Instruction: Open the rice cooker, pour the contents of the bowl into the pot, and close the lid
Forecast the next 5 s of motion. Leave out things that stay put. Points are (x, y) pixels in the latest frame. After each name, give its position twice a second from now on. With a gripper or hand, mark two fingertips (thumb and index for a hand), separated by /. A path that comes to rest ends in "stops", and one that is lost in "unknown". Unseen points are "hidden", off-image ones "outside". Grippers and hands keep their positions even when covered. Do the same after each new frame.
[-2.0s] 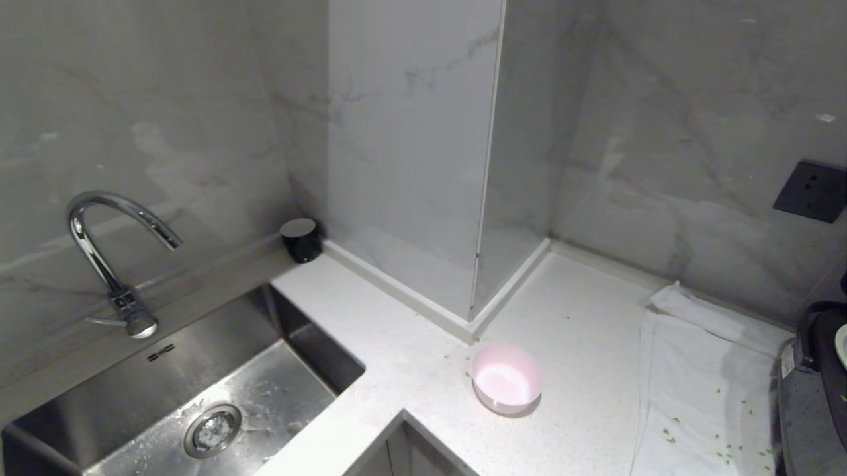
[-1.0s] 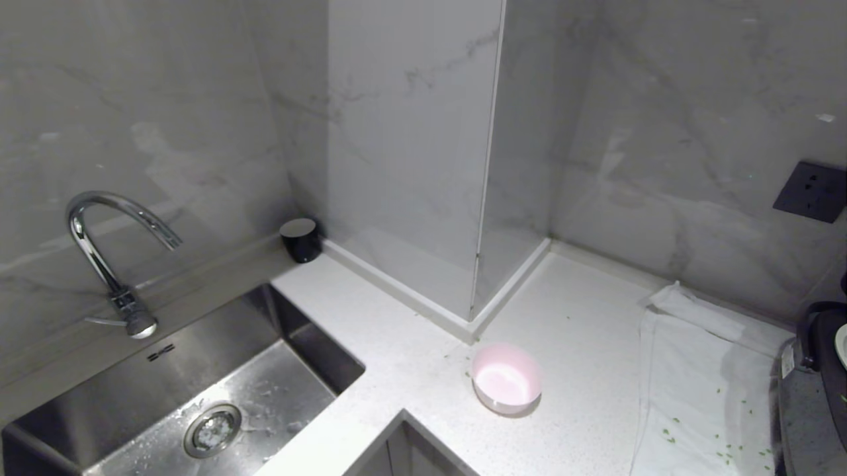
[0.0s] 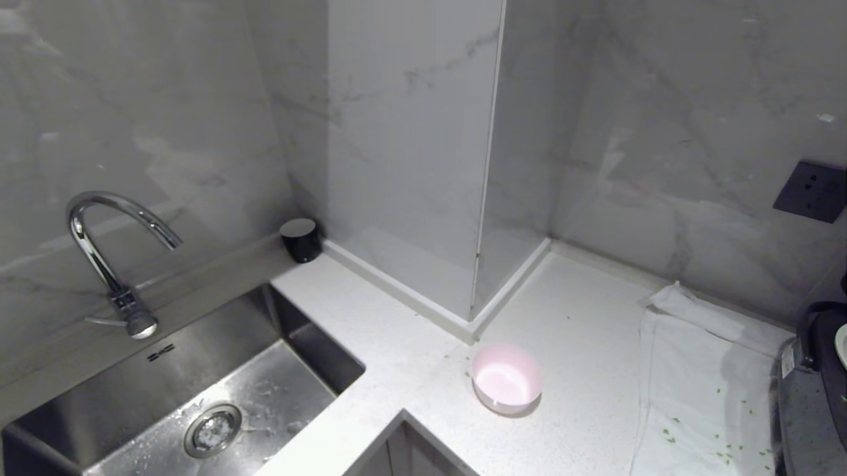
human hand: outside outside outside outside outside outside outside outside (846, 389)/(838, 399) (846, 385)/(829, 396) (846, 392)/(817, 403)
robot's left gripper: outside (27, 438)/(30, 437) (46, 404)/(49, 402) (51, 402)/(54, 400) (60, 384)/(62, 382) (67, 371)/(70, 370) (88, 358)/(91, 356) (92, 342)/(95, 341) (86, 341)/(102, 330) (74, 341)/(119, 311) (70, 340)/(123, 302)

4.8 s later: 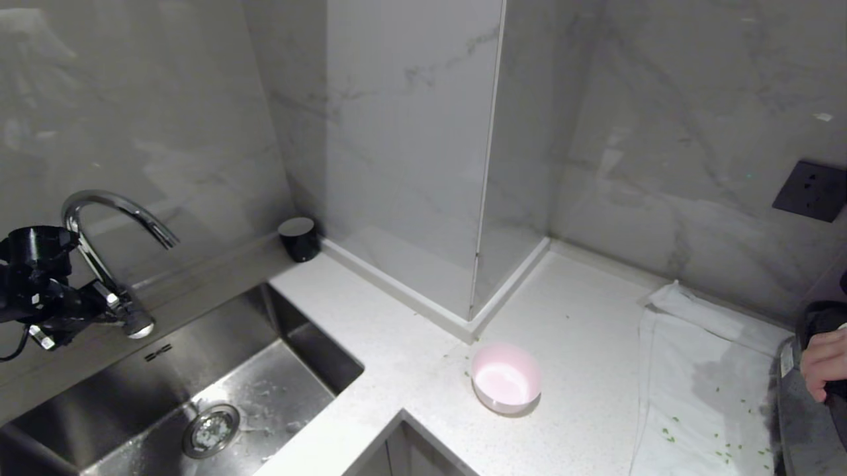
human hand: (846, 387)/(819, 399) (846, 400)/(814, 408) (835, 369)/(807, 377) (817, 359)/(793, 358) outside outside outside outside outside outside outside
robot's left gripper: (71, 340)/(122, 304) (66, 343)/(122, 303) (59, 345)/(116, 303) (65, 341)/(110, 309) (87, 327)/(92, 323) stops

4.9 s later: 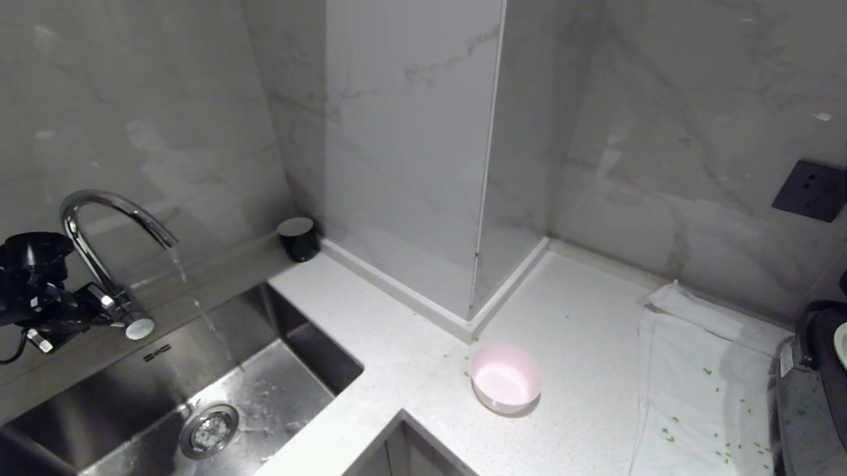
robot's left gripper: (86, 330)/(91, 326) (85, 329)/(90, 325) (84, 328)/(89, 324) (80, 330)/(91, 322) (65, 339)/(107, 309) (59, 343)/(112, 305) (57, 347)/(116, 305) (65, 354)/(126, 311) (94, 346)/(155, 304) (133, 314)/(194, 283) (155, 310)/(216, 286)

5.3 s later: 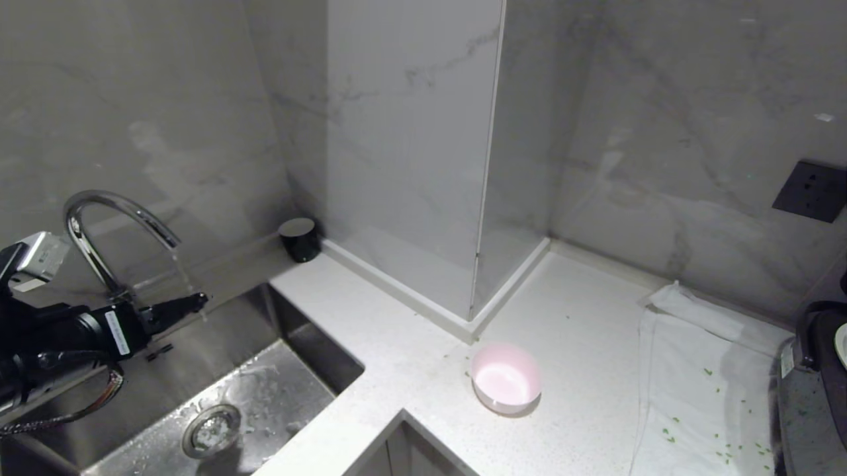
pink bowl: (506, 379) (506, 379) (506, 379) (506, 379) (506, 379) (505, 379) (502, 366) (499, 353) (496, 342) (443, 341) (311, 360)
chrome faucet handle: hidden (131, 325) (131, 325) (131, 325) (131, 325) (132, 325) (140, 315) (148, 305) (155, 297) (87, 323) hidden
robot's left gripper: (136, 322)/(204, 302) (51, 347)/(142, 338) (6, 387)/(32, 387) outside (43, 462)/(47, 464) outside outside stops

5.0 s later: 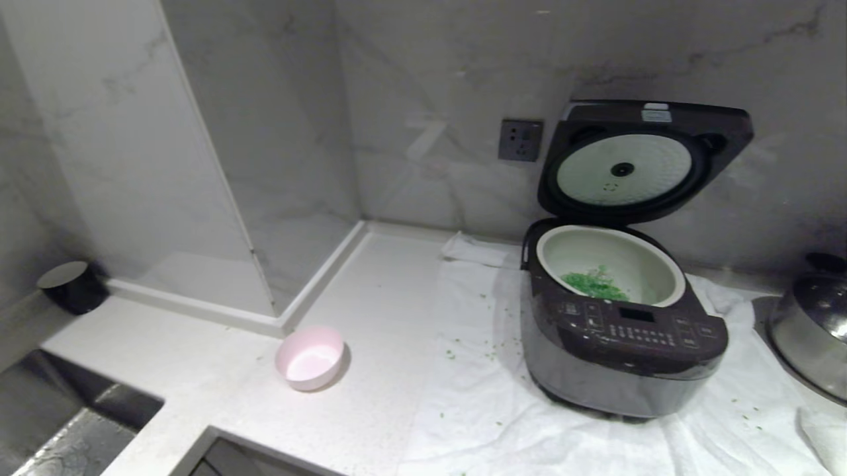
pink bowl: (311, 360) (221, 389) (196, 418) (183, 442) stops
robot's left gripper: outside outside outside outside outside (126, 440)/(129, 440) (160, 414)/(163, 413) (118, 458)/(136, 454) (113, 465)/(170, 447) (121, 467)/(189, 443) (146, 470)/(176, 459)

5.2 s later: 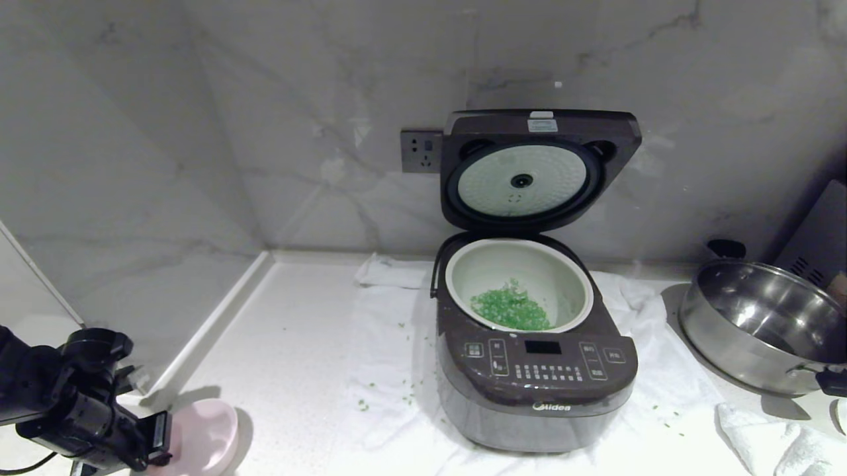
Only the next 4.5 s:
pink bowl: (191, 443) (175, 457) (159, 461) (144, 460) (136, 453) (132, 447) (127, 444) (123, 441) (125, 405) (149, 355)
robot's left gripper: (159, 469)/(162, 468) outside outside outside outside outside/(90, 475) (81, 473)/(84, 472) (79, 469)/(82, 468) (86, 433)/(89, 432) (121, 368)/(123, 367)

